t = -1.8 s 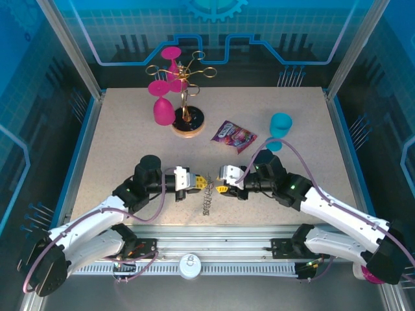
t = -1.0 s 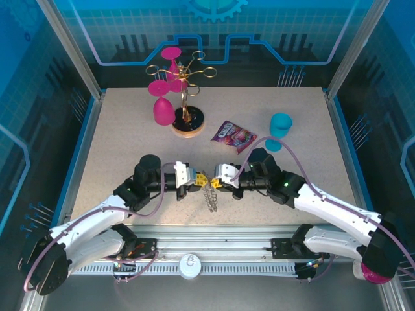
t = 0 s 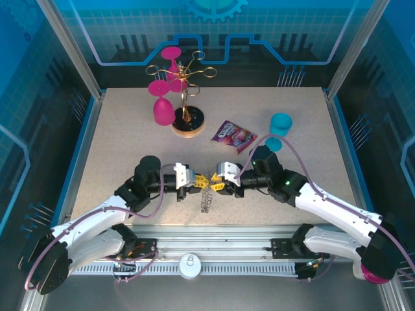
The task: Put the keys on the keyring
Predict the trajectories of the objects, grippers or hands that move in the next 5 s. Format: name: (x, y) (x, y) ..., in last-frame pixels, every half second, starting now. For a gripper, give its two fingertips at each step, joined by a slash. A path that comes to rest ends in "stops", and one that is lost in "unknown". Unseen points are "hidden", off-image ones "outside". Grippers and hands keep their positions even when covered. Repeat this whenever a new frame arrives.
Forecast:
robot's right gripper: (212, 187)/(213, 181) (211, 184)/(211, 184) (210, 181)/(210, 181) (214, 184)/(215, 176) (214, 186)/(215, 178) (211, 185)/(211, 183) (220, 179)/(222, 170) (213, 185)/(213, 177) (212, 183)/(212, 183) stops

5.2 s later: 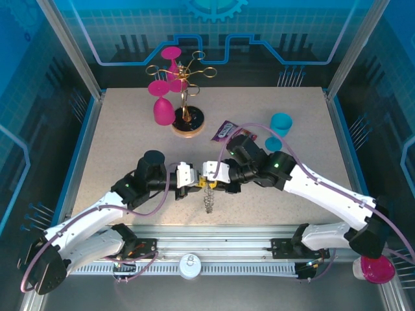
metal disc with keyrings: (208, 194) (212, 194) (212, 194) (209, 195) (206, 196) (207, 194) (208, 188) stops
key with black tag: hidden hidden hidden hidden (210, 178) (208, 176) hidden (209, 170) stops
robot's left gripper: (207, 183)/(207, 183) (209, 183)/(209, 183) (208, 181)/(209, 185) (208, 184)/(208, 184) (208, 184)/(208, 184) (209, 182)/(209, 183) (209, 172)/(209, 172) (208, 171)/(208, 171) (207, 168)/(207, 168) (205, 169)/(205, 169) (206, 174)/(206, 174)
robot's right gripper: (212, 184)/(211, 180) (213, 184)/(213, 178) (212, 184)/(212, 183) (212, 185)/(211, 184) (217, 186)/(217, 178) (214, 185)/(214, 183) (210, 182)/(211, 175) (210, 185)/(213, 174) (208, 179)/(210, 172) (214, 176)/(214, 176) (214, 173)/(214, 173)

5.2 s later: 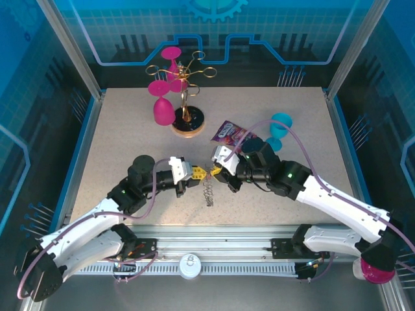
metal disc with keyrings: (207, 188) (209, 187) (202, 184) (199, 181) (205, 178) (208, 181) (205, 181) (202, 180) (201, 182) (202, 175) (185, 161)
key with black tag: (207, 169) hidden hidden hidden (197, 159) hidden hidden hidden hidden hidden hidden
robot's left gripper: (206, 174)/(206, 174) (205, 172)/(205, 173) (203, 167)/(204, 167) (201, 164)/(201, 164) (202, 163)/(202, 163) (203, 163)/(203, 163) (203, 162)/(203, 162) (203, 162)/(203, 162) (202, 166)/(202, 166) (197, 161)/(203, 173) (133, 151)/(156, 156)
robot's right gripper: (213, 172)/(213, 172) (217, 175)/(217, 174) (210, 178)/(210, 178) (209, 174)/(209, 174) (214, 162)/(214, 162) (212, 168)/(212, 168) (210, 168)/(210, 168) (208, 170)/(208, 169) (213, 163)/(213, 163) (208, 156)/(208, 155) (178, 149)/(178, 149)

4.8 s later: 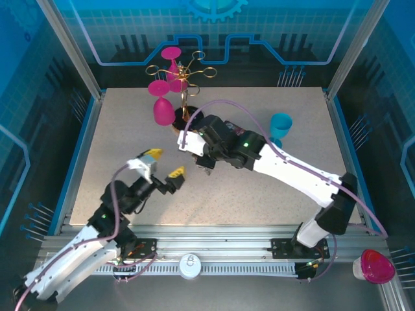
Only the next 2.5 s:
metal disc with keyrings: (202, 159) (160, 165) (193, 172) (202, 174) stops
robot's left gripper: (163, 151)/(184, 166) (125, 156)/(148, 153) (136, 155)/(161, 152) (127, 149)/(153, 146) (126, 154)/(149, 152) (134, 144)/(156, 143)
robot's right gripper: (195, 151)/(195, 150) (166, 157)/(166, 157) (213, 177)/(213, 175) (251, 161)/(262, 152) (269, 156)/(281, 153) (269, 147)/(283, 144)

